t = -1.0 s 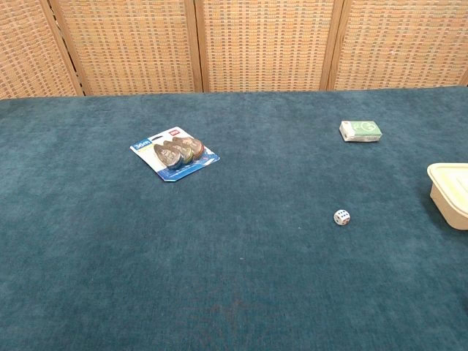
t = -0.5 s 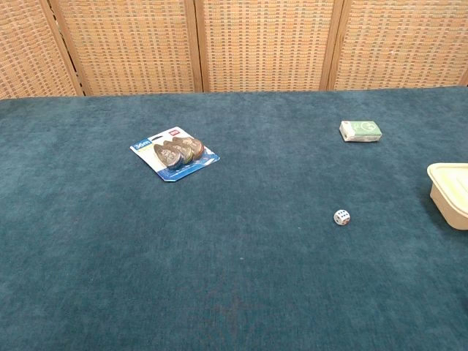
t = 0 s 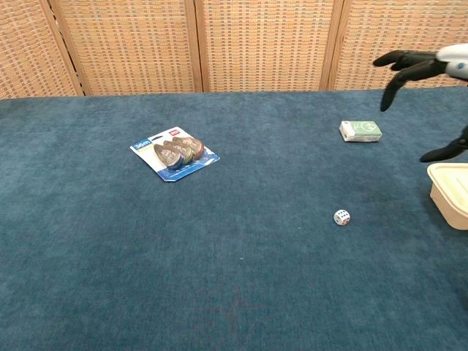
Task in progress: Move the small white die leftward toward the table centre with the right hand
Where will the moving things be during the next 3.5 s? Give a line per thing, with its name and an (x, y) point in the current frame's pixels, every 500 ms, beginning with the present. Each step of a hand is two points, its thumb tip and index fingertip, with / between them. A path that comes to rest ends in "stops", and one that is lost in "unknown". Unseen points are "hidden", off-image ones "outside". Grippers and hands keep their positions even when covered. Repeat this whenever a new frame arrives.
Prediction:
small white die: (341, 217) (341, 217) (341, 217) (341, 216) (339, 194) (336, 97) (314, 153) (273, 203)
five-fingered robot hand: (422, 159)/(383, 110) (346, 196)/(322, 168) (342, 223)/(321, 201) (347, 228)/(329, 210) (341, 200)/(331, 193) (337, 101)/(327, 94) (348, 74)/(308, 17) (426, 75)/(391, 0)

